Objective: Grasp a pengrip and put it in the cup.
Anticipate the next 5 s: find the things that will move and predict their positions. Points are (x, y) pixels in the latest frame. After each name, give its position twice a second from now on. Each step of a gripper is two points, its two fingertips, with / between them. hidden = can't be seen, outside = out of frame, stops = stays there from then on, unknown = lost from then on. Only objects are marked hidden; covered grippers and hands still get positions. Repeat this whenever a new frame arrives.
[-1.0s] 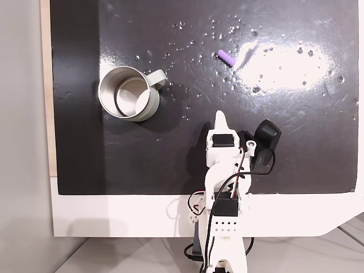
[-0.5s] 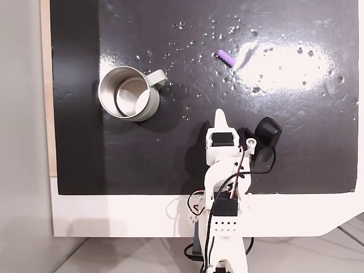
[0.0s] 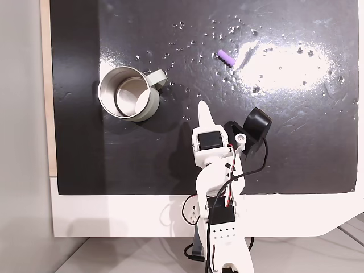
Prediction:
gripper: (204, 104)/(204, 104) (200, 65)/(200, 65) (203, 48)/(203, 48) (203, 49)/(203, 49) (214, 52)/(214, 52) (225, 68)/(239, 54) (226, 67)/(240, 52) (220, 68)/(233, 52) (222, 67)/(223, 66) (224, 72)/(224, 71) (185, 67)/(185, 67)

